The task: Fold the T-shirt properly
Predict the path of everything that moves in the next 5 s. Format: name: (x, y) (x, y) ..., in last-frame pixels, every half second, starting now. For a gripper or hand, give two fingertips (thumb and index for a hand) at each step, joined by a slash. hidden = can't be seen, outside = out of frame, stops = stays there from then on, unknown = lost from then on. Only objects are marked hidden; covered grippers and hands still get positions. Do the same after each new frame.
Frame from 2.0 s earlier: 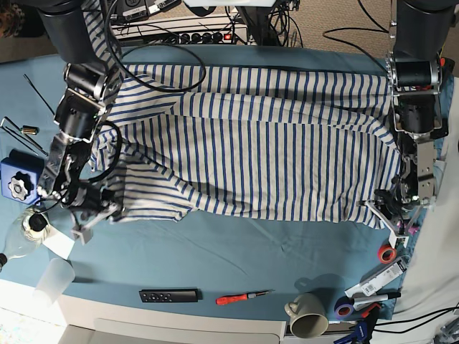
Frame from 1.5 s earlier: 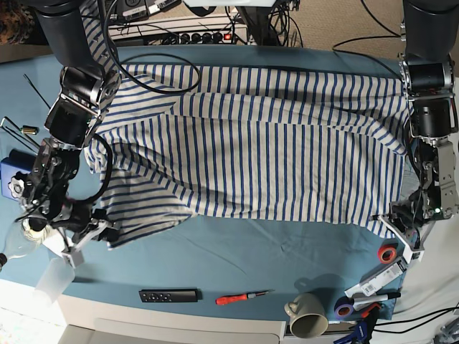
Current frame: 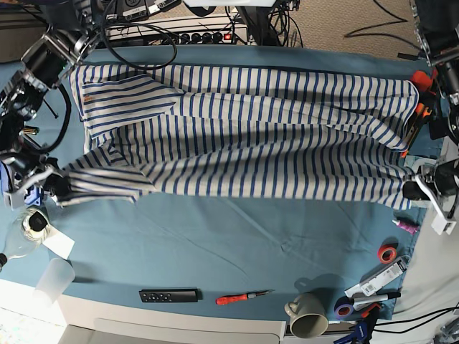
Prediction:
blue and white striped T-shirt: (242, 133) (240, 122) (238, 112) stops
robot's left gripper: (406, 198)/(405, 198) (404, 171)/(403, 171) (404, 150)/(402, 149) (392, 131)/(390, 131) (390, 128)/(381, 126) (400, 128)/(385, 125) (396, 119)/(381, 117) (389, 117)/(387, 116) (405, 117)/(386, 113) (409, 124)/(389, 120) (398, 114)/(381, 113)
robot's right gripper: (69, 186)/(68, 186) (74, 154)/(73, 154) (77, 125)/(76, 125) (78, 112)/(77, 112) (80, 109)/(73, 108) stops

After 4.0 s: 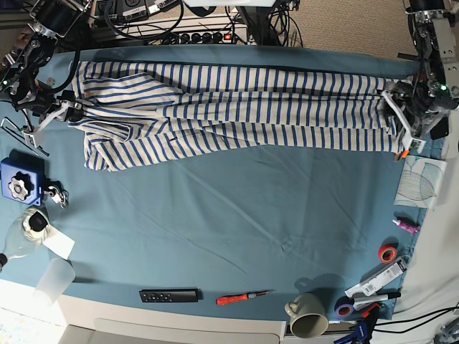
blue and white striped T-shirt: (237, 111) (237, 111) (237, 111) (236, 111) (231, 111) (225, 112) (208, 112) (196, 113) (185, 111) stops
robot's left gripper: (405, 117)/(386, 113) (409, 124)/(389, 120) (398, 114)/(381, 113) (385, 115)/(381, 114) (389, 130)/(386, 129) (368, 139)/(365, 137) (283, 121)/(279, 117) (236, 126)/(232, 122) (199, 112)/(196, 107) (194, 117)/(185, 103) (210, 108)/(206, 104)

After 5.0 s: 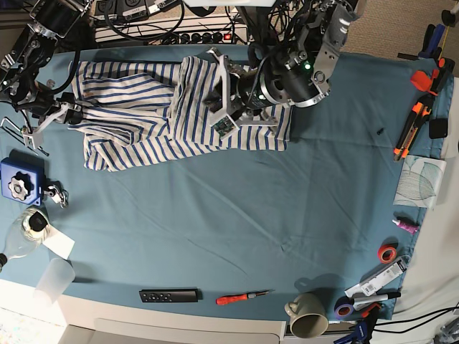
blue and white striped T-shirt: (184, 110) (184, 110) (184, 110) (184, 110) (184, 110) (184, 110) (184, 110) (185, 111) (196, 111) (213, 111) (223, 113)
robot's left gripper: (210, 108)/(206, 104) (274, 127)/(273, 126) (271, 116)/(270, 115) stops
robot's right gripper: (82, 113)/(71, 112) (91, 126)/(81, 125) (90, 121)/(78, 121) (93, 125)/(81, 125) (68, 131)/(55, 131) (86, 117)/(73, 115) (107, 119)/(96, 117) (106, 117)/(103, 117) (126, 147)/(124, 148) (207, 123)/(206, 126) (234, 131)/(233, 134)

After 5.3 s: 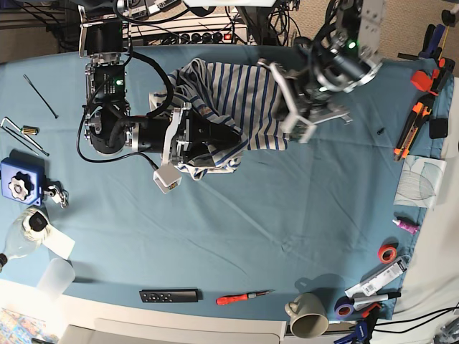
blue and white striped T-shirt: (224, 113) (234, 113) (240, 113) (246, 113) stops
robot's left gripper: (279, 120)/(278, 119) (334, 110)/(333, 110) (334, 111)/(333, 111) (337, 110)/(336, 110) (337, 107)/(335, 106) (336, 107)/(335, 106) (340, 103)/(339, 103) (322, 106)/(321, 105) (293, 129)/(292, 128) (251, 128)/(250, 127) (224, 132)/(223, 131)
robot's right gripper: (234, 131)/(233, 134) (269, 122)/(268, 126) (276, 114)/(273, 124) (302, 108)/(300, 118) (280, 114)/(277, 125) (284, 117)/(281, 128) (278, 124)/(274, 137) (198, 190)/(188, 198) (132, 155)/(121, 160) (118, 135)/(107, 139) (118, 135)/(107, 139)

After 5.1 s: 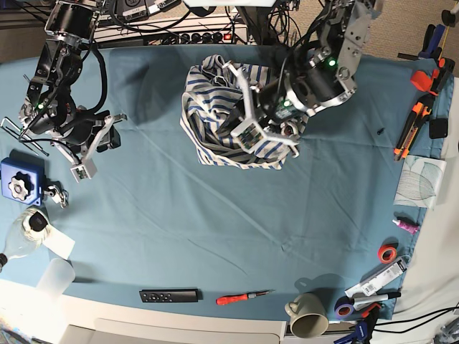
blue and white striped T-shirt: (244, 113) (245, 112) (248, 109) (251, 106) (252, 108) (252, 110) (254, 111) (259, 114) (274, 116) (275, 122) (273, 140)
human hand: outside outside outside outside outside (49, 342)/(59, 332) (51, 341)/(56, 328) (39, 343)/(47, 338) (35, 341)/(39, 336) (44, 334)/(42, 325) (41, 330)/(41, 323)
robot's left gripper: (219, 137)/(218, 136) (244, 112)/(243, 111) (268, 91)/(267, 90) (309, 103)/(308, 102) (262, 86)/(262, 85) (219, 84)/(218, 82) (214, 94)/(214, 93) (259, 106)/(258, 105) (300, 117)/(300, 116) (285, 116)/(284, 115) (287, 143)/(286, 142)
robot's right gripper: (118, 135)/(107, 139) (118, 137)/(107, 140) (119, 143)/(108, 147) stops

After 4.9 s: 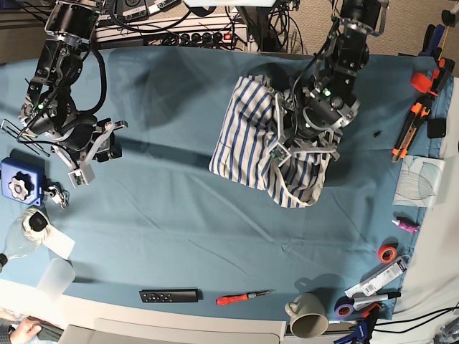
blue and white striped T-shirt: (273, 141) (276, 135) (280, 128) (283, 123) stops
human hand: (40, 329)/(39, 322) (43, 334)/(46, 328) (47, 339)/(53, 335) outside outside outside outside outside outside (42, 340)/(46, 332) (42, 335)/(45, 325)
robot's left gripper: (286, 139)/(285, 139) (289, 139)/(288, 139) (302, 135)/(301, 134) (327, 141)/(326, 141) (383, 122)/(382, 122) (382, 78)/(381, 78) (374, 36)/(373, 36) (366, 9)/(366, 9) (357, 1)/(357, 1) outside outside
robot's right gripper: (120, 146)/(109, 149) (120, 148)/(109, 152) (120, 147)/(109, 150) (125, 142)/(115, 146) (81, 131)/(71, 133) (106, 80)/(95, 84) (117, 27)/(107, 32) outside outside (144, 27)/(134, 26) (147, 28)/(138, 26)

